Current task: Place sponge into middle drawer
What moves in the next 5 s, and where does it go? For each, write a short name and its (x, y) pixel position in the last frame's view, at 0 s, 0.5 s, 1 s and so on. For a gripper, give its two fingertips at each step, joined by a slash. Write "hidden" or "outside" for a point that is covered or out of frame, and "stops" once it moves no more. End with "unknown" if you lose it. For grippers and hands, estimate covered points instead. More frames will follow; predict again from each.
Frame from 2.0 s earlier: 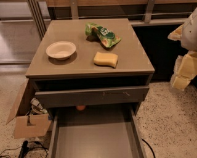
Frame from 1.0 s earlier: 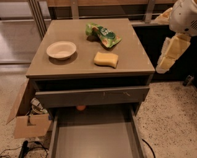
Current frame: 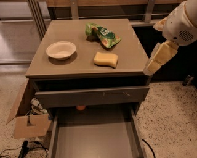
robot gripper: (147, 73)/(154, 27) (133, 64)/(150, 25) (129, 58)/(148, 20) (131, 53)/(147, 13) (129, 54)/(140, 13) (126, 56)/(131, 17) (125, 62)/(129, 25) (121, 67)/(127, 31) (117, 73)/(125, 37) (112, 73)/(120, 40) (108, 75)/(116, 44)

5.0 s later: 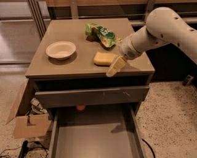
yellow sponge: (106, 60) (106, 60) (106, 60) (104, 60) (104, 60) (104, 61) (106, 61) (113, 65) (116, 73) (118, 83) (119, 93)
robot gripper: (108, 75)/(116, 44) (106, 74)/(113, 46) (104, 73)/(111, 48) (104, 66)/(107, 54) (104, 66)/(107, 55) (104, 66)/(107, 55) (106, 66)/(109, 55) (113, 71)/(116, 58) (116, 80)/(120, 66) (117, 90)/(121, 76) (119, 100)/(123, 87)

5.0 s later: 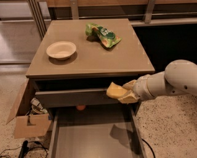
yellow sponge: (119, 93) (117, 101) (115, 110) (113, 113) (106, 123) (103, 127) (101, 128) (101, 129) (103, 132) (106, 134) (107, 135)
robot gripper: (119, 100)/(123, 87) (117, 107)/(120, 95) (115, 116)/(119, 104) (113, 120)/(116, 108) (106, 130)/(110, 118) (103, 134)/(106, 121) (100, 135)/(103, 123) (101, 136)/(104, 124) (102, 139)/(106, 127) (105, 140)/(109, 129) (107, 141)/(110, 131)

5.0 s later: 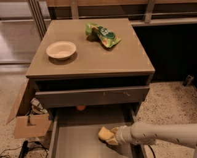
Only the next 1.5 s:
robot gripper: (107, 141)/(110, 131) (107, 141)/(110, 131) (107, 141)/(111, 130) (106, 145)/(114, 126)

